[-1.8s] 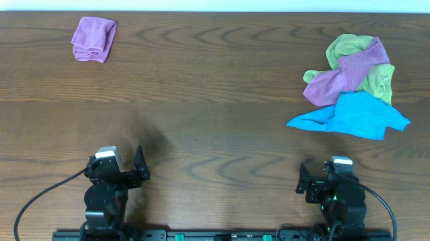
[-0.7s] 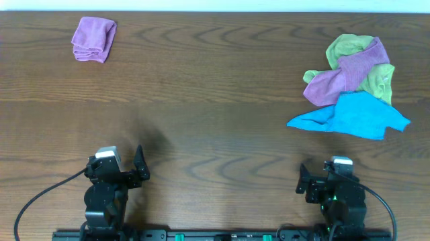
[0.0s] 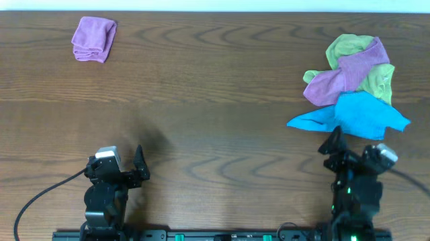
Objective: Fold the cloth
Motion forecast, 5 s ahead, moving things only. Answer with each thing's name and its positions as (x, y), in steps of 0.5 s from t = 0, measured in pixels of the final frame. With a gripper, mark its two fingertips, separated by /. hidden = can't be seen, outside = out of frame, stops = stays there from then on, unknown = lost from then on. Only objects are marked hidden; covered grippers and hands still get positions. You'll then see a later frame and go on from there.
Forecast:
blue cloth: (353, 117) (353, 117) (353, 117) (352, 116) (338, 107) (304, 107) (261, 117) stops
robot's right gripper: (338, 126)/(366, 144) (342, 78)/(367, 96) (330, 99)/(356, 115) (336, 113)/(344, 118) (329, 98)/(329, 98) (240, 47)/(240, 47) (265, 72)/(294, 72) (261, 95)/(282, 91) (293, 89)/(311, 89) (289, 89)/(303, 88) (294, 93)/(294, 93)

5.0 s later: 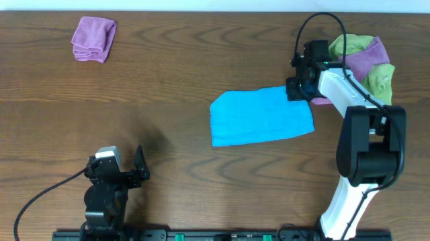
blue cloth: (261, 116) (254, 96) (247, 75) (180, 88) (198, 32) (181, 99) (263, 58) (242, 85) (227, 100) stops
robot's right gripper: (294, 93)/(294, 93) (286, 38)/(286, 38) (197, 41)/(197, 41) (191, 27)/(191, 27) outside (178, 75)/(178, 75) (300, 5)/(300, 5) (178, 84)/(193, 68) (243, 85)/(260, 78) (259, 72)/(278, 65) (273, 98)/(299, 88)

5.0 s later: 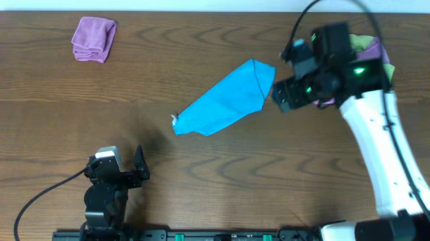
blue cloth: (227, 100) (227, 100) (227, 100) (227, 100) (224, 101) (223, 96) (223, 93) (224, 92) (224, 92) (224, 91) (227, 104)
robot's right gripper: (273, 98)/(299, 88) (258, 109)/(273, 104) (255, 106)/(265, 104) (259, 107)/(259, 107) (223, 72)/(223, 72) (204, 52)/(208, 50) (213, 73)/(239, 62) (215, 104)/(229, 92) (217, 105)/(222, 100) (225, 106)/(225, 106) (248, 135)/(248, 135)

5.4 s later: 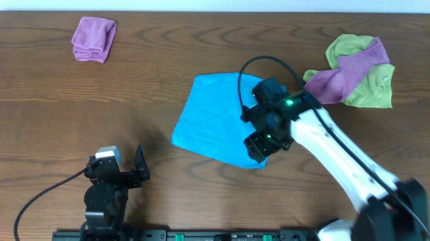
robot's left gripper: (106, 152)/(140, 147) (136, 155)/(157, 148) (155, 145)/(172, 142) (175, 113)/(202, 113) (195, 81)/(218, 86) (208, 83)/(209, 83) (205, 84)/(206, 84) (203, 87)/(203, 87) (202, 81)/(203, 81) (203, 84)/(204, 84) (199, 83)/(199, 82)
robot's right gripper: (251, 156)/(270, 144) (263, 172)/(293, 151) (271, 178)/(304, 159) (274, 168)/(309, 156) (281, 144)/(313, 135) (281, 143)/(315, 130) (278, 140)/(311, 128) (276, 137)/(309, 127) (275, 134)/(308, 124) stops

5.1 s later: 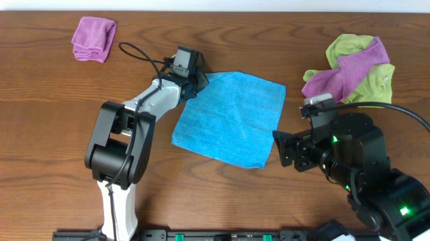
blue cloth: (231, 118) (230, 116) (230, 116) (230, 116) (230, 116) (227, 115) (224, 115) stops
robot's left gripper: (199, 82)/(199, 82) (203, 72)/(214, 64) (194, 76)/(214, 63) (173, 106)/(194, 107) (177, 131)/(178, 131) (178, 139)/(178, 139) (176, 155)/(176, 155) (175, 140)/(176, 139) (157, 152)/(160, 149) (165, 158)/(171, 151) (174, 155)/(178, 148)
robot's right gripper: (274, 133)/(308, 123) (274, 133)/(309, 123) (276, 133)/(307, 124) (306, 104)/(306, 104) (262, 128)/(262, 128) (265, 127)/(265, 127) (260, 108)/(260, 108) (270, 111)/(276, 111) (263, 148)/(278, 148) (260, 160)/(272, 164) (259, 151)/(268, 155)

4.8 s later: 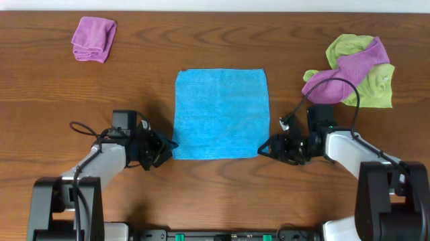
blue cloth: (222, 114) (222, 114) (222, 114) (222, 108) (224, 100) stops
robot's left gripper: (172, 154)/(177, 146) (174, 160)/(179, 153) (175, 156)/(175, 155) (172, 111)/(172, 111) (173, 97)/(174, 96) (183, 118)/(195, 107) (190, 113)/(202, 106) (196, 123)/(205, 115) (203, 120)/(208, 112) (204, 121)/(206, 118) (199, 96)/(199, 95)
robot's right gripper: (259, 151)/(270, 156) (259, 150)/(267, 154) (264, 154)/(264, 154) (269, 128)/(269, 128) (268, 107)/(268, 107) (269, 118)/(269, 118) (271, 124)/(271, 124) (271, 125)/(271, 125) (273, 126)/(273, 126) (273, 126)/(273, 126) (273, 116)/(273, 116)

